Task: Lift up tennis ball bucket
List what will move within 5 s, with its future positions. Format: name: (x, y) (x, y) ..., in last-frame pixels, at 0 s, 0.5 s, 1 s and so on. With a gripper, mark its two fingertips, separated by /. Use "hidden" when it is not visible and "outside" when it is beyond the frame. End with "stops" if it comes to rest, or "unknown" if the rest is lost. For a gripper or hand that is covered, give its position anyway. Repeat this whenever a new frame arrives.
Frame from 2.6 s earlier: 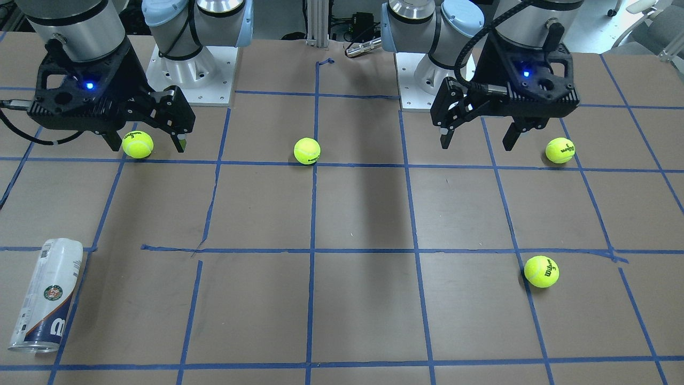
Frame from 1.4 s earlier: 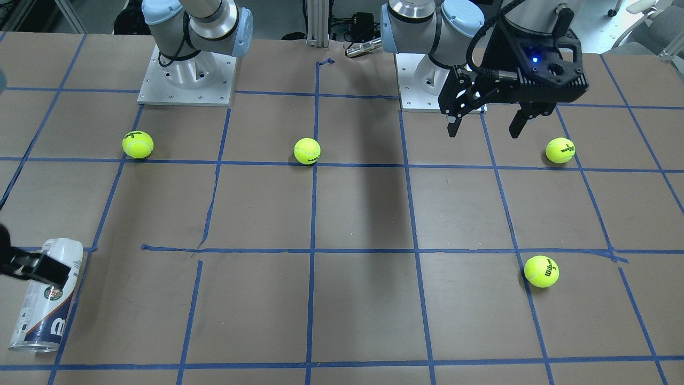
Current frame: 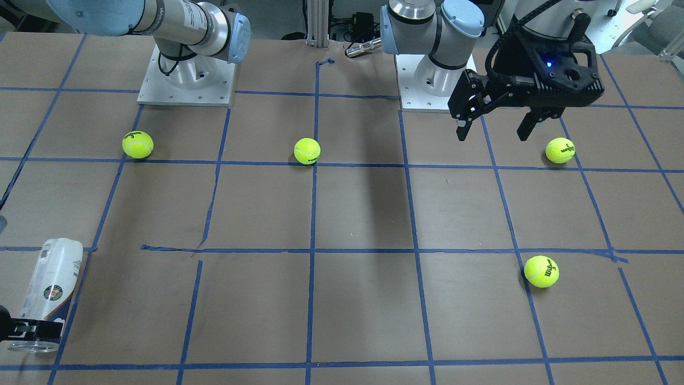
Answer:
clear tennis ball can with white and blue label: (47, 295) (47, 295) (47, 295) (47, 295) (48, 294) (54, 284) (60, 274) (92, 258) (164, 233) (224, 218) (270, 214)
robot's right gripper: (39, 346)/outside (43, 353)/outside (50, 353)/outside (50, 354)/outside (49, 352)/outside (42, 349)/(1, 351) (41, 340)/(0, 342) (103, 306)/(60, 314) (181, 270)/(140, 284) (269, 240)/(237, 261) (324, 212)/(305, 238)

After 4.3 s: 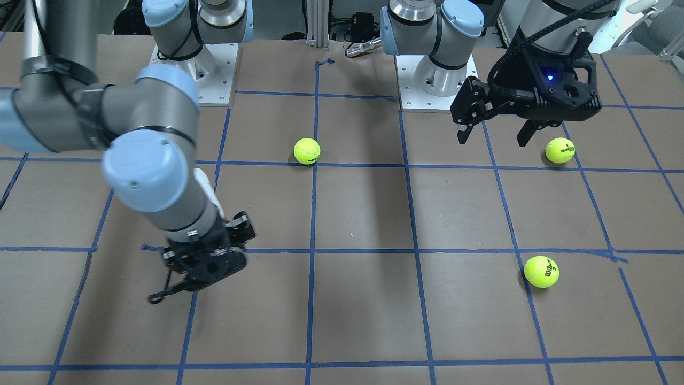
clear tennis ball can with white and blue label: (203, 219) (249, 216) (293, 215) (306, 240) (320, 241) (333, 242) (340, 243) stops
robot's left gripper: (518, 143)/(462, 142) (511, 146)/(457, 144) (514, 147)/(461, 145) (511, 151)/(458, 147) (512, 151)/(459, 147) (515, 156)/(461, 153) (519, 168)/(465, 165) (518, 173)/(466, 170) (493, 187)/(455, 182) (440, 213)/(413, 204) (413, 240)/(393, 226)
robot's right gripper: (235, 254)/(198, 272) (305, 221)/(280, 246) (334, 220)/(322, 248) (344, 234)/(343, 263) (357, 229)/(359, 258) (368, 229)/(371, 258) (367, 232)/(370, 268) (345, 235)/(345, 272) (303, 222)/(291, 264) (272, 177)/(240, 215) (225, 155)/(169, 175)

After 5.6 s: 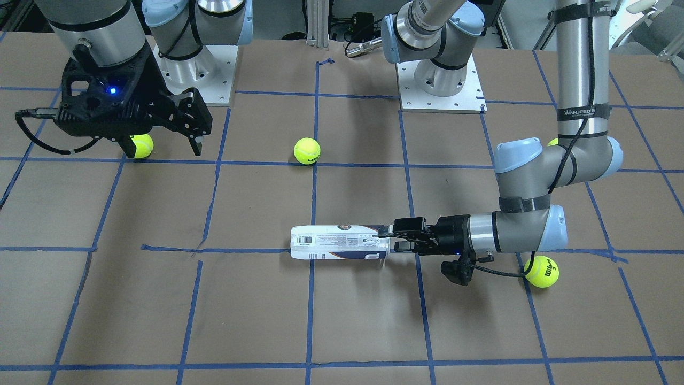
clear tennis ball can with white and blue label: (340, 243) (340, 243) (337, 243) (340, 247) (349, 254) (359, 266) (370, 280) (380, 293) stops
robot's left gripper: (391, 249)/(375, 236) (376, 244)/(360, 231) (366, 245)/(354, 234) (359, 242)/(358, 240) (364, 244)/(363, 243) (375, 253)/(373, 252) (383, 272)/(380, 271) (373, 278)/(371, 277) (364, 277)/(361, 276) (370, 281)/(345, 268) (392, 276)/(340, 252)
robot's right gripper: (190, 153)/(127, 155) (165, 157)/(104, 145) (174, 154)/(116, 142) (184, 154)/(124, 149) (183, 155)/(124, 151) (184, 155)/(124, 151) (185, 155)/(125, 151) (185, 155)/(125, 151) (184, 156)/(125, 152) stops

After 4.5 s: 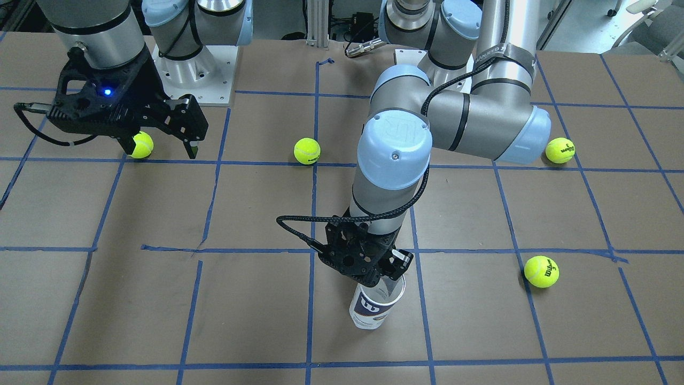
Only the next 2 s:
robot's left gripper: (372, 281)/(344, 267) (394, 274)/(342, 250) (437, 200)/(377, 192) (483, 159)/(430, 160) (486, 156)/(434, 158)
robot's right gripper: (185, 156)/(125, 152) (182, 161)/(122, 157) (176, 172)/(115, 168) (175, 173)/(114, 169) (176, 177)/(116, 173)

